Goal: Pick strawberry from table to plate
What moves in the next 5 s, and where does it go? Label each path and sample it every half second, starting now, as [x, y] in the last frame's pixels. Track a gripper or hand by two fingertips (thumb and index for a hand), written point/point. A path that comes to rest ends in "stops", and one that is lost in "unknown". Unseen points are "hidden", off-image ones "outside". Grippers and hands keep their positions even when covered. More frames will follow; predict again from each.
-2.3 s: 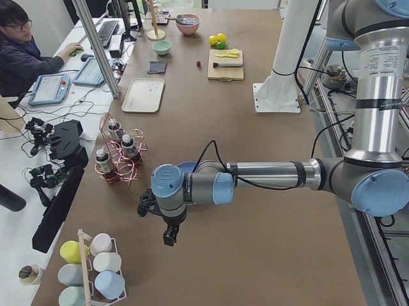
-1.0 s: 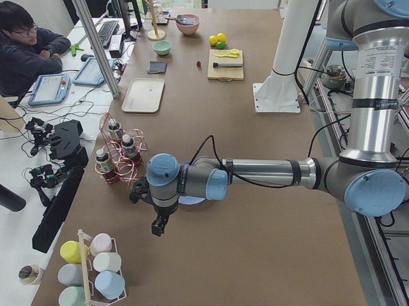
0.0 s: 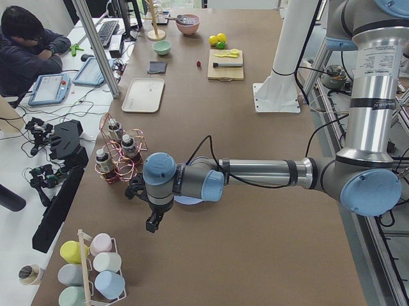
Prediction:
red strawberry: [199, 64] [199, 64] [199, 64] [199, 64] [199, 64] [199, 64] [199, 64] [199, 64] [199, 64] [198, 63] [193, 58]
robot's left gripper: [156, 227]/[168, 206] [146, 202]/[159, 183] [149, 187]/[160, 168] [152, 180]/[161, 162] [152, 178]/[161, 160] [151, 179]/[160, 161] [151, 180]/[160, 161] [151, 180]/[160, 161] [151, 180]/[160, 162] [151, 183]/[160, 165] [152, 204]/[160, 185]
robot's right gripper: [204, 7]/[204, 2] [200, 2]/outside [196, 6]/[196, 2] [195, 25]/[195, 20] [196, 48]/[197, 42] [196, 60]/[197, 54] [195, 65]/[196, 59] [196, 66]/[196, 61] [196, 66]/[196, 63] [195, 66]/[195, 64] [189, 61]/[190, 59]

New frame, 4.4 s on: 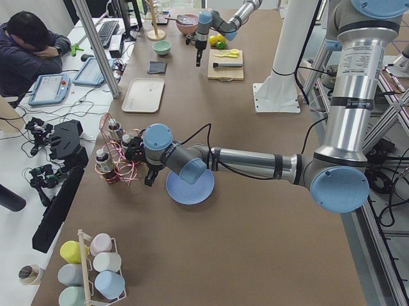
red strawberry: [199, 64] [194, 59] [190, 54] [190, 53] [189, 53] [189, 52] [189, 52] [190, 52] [191, 56] [193, 63] [195, 69]
blue plate: [190, 183] [190, 183] [190, 183] [189, 176] [188, 169] [186, 163] [188, 136] [191, 107] [193, 95] [195, 93] [198, 92]
robot's left gripper: [151, 182]/[161, 163] [151, 199]/[159, 180] [161, 218]/[169, 200] [177, 216]/[183, 201] [182, 208]/[185, 200] [180, 185]/[180, 184] [176, 145]/[176, 145] [184, 117]/[184, 117] [196, 107]/[196, 107] [190, 108]/[190, 100] [167, 118]/[169, 102]
robot's right gripper: [195, 66]/[196, 64] [191, 63]/[191, 61] [187, 55]/[188, 53] [187, 53]/[187, 51] [186, 52]/[187, 51] [186, 52]/[187, 50] [186, 52]/[187, 51] [187, 53]/[188, 51] [187, 54]/[188, 52] [189, 57]/[189, 55] [193, 67]/[193, 65]

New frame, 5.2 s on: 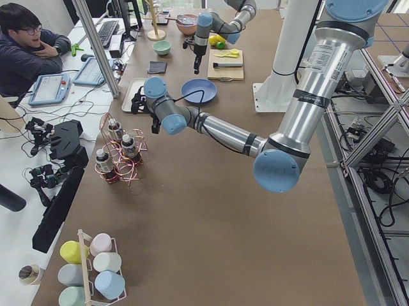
red strawberry: [196, 73] [196, 83] [197, 88] [199, 92] stops
robot's left gripper: [156, 133]/[161, 117] [145, 170]/[153, 151] [144, 182]/[153, 162] [144, 182]/[153, 162] [144, 184]/[154, 164] [146, 187]/[155, 167] [152, 204]/[160, 183] [156, 222]/[163, 199] [160, 229]/[166, 206] [163, 232]/[168, 209] [164, 232]/[168, 209]
robot's right gripper: [193, 74]/[194, 72] [192, 84]/[193, 81] [195, 91]/[196, 88] [196, 93]/[197, 90] [192, 92]/[194, 84] [177, 70]/[179, 63] [172, 36]/[172, 30] [184, 15]/[182, 9] [198, 7]/[197, 2] stops

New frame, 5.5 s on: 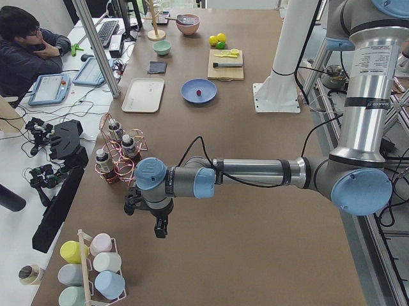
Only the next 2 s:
human hand on the right: [43, 41]/[33, 52] [43, 41]/[33, 53] [43, 42]/[33, 53] [36, 47]/[34, 55] [32, 50]/[35, 57]

